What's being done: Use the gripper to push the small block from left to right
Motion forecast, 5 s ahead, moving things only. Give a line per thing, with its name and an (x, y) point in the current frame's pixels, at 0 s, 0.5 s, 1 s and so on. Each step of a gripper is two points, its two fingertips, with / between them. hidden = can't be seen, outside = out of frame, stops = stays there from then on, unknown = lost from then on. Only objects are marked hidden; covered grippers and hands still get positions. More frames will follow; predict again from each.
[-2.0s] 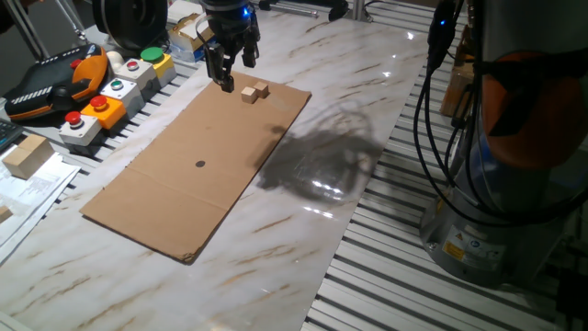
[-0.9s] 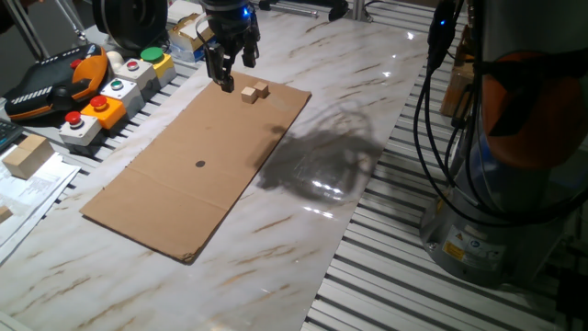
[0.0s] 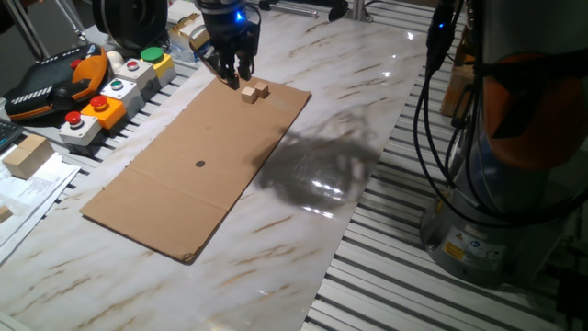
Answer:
gripper: (236, 85)/(244, 79) (239, 83)/(239, 83) (242, 82)/(242, 82) (245, 81)/(245, 81) (252, 82)/(252, 82) (258, 83)/(258, 83) (261, 84)/(261, 84) (264, 80)/(264, 80) (266, 80)/(266, 80) stops

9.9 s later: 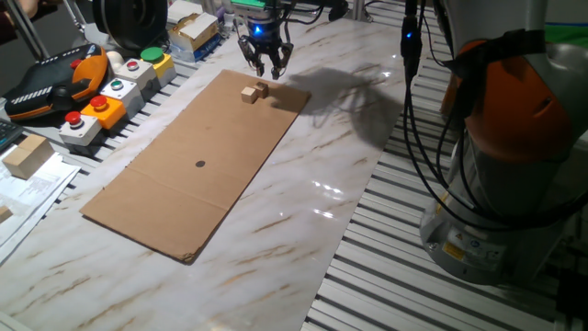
gripper: (262, 74)/(274, 77) (262, 74)/(273, 77) (262, 74)/(273, 77) (259, 73)/(271, 76) (256, 72)/(270, 76) (254, 73)/(269, 77) (253, 75)/(268, 80) (253, 78)/(269, 83) (254, 81)/(269, 86) stops

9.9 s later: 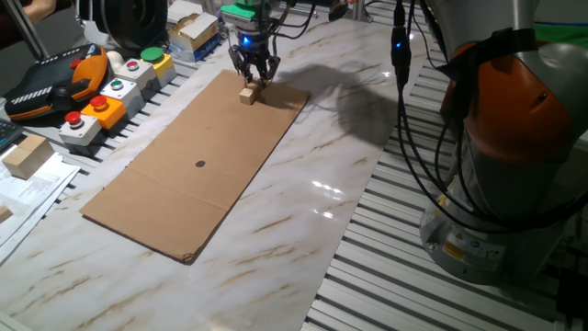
small light wooden cube: (247, 97) (244, 98) (241, 102) (238, 106) (234, 110) (230, 114) (225, 119) (221, 123) (217, 128) (214, 132) (211, 135)
small darker wooden cube: (254, 90) (250, 91) (246, 94) (242, 97) (239, 101) (234, 106) (230, 111) (226, 115) (222, 120) (218, 123) (215, 126)
gripper: (250, 84)/(260, 87) (246, 84)/(256, 87) (242, 87)/(252, 90) (238, 90)/(248, 93) (235, 95)/(245, 99) (231, 100)/(241, 104) (227, 104)/(236, 108) (224, 107)/(233, 112) (220, 112)/(229, 116) (217, 115)/(226, 120) (213, 118)/(223, 122)

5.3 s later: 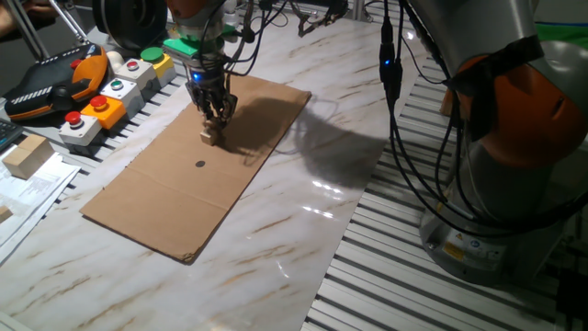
small light wooden cube: (209, 137) (207, 139) (205, 142) (204, 142) (203, 143) (203, 144) (202, 145) (200, 148) (196, 153) (192, 157) (187, 162)
small darker wooden cube: (213, 128) (212, 131) (210, 133) (210, 134) (210, 135) (209, 136) (208, 137) (205, 140) (201, 144) (197, 148) (192, 154)
gripper: (211, 119)/(221, 124) (209, 121)/(219, 126) (207, 125)/(217, 129) (204, 126)/(214, 131) (204, 126)/(214, 131) (204, 126)/(214, 131) (204, 127)/(214, 131) (202, 129)/(212, 133) (198, 133)/(208, 138) (194, 137)/(204, 142) (190, 143)/(200, 148)

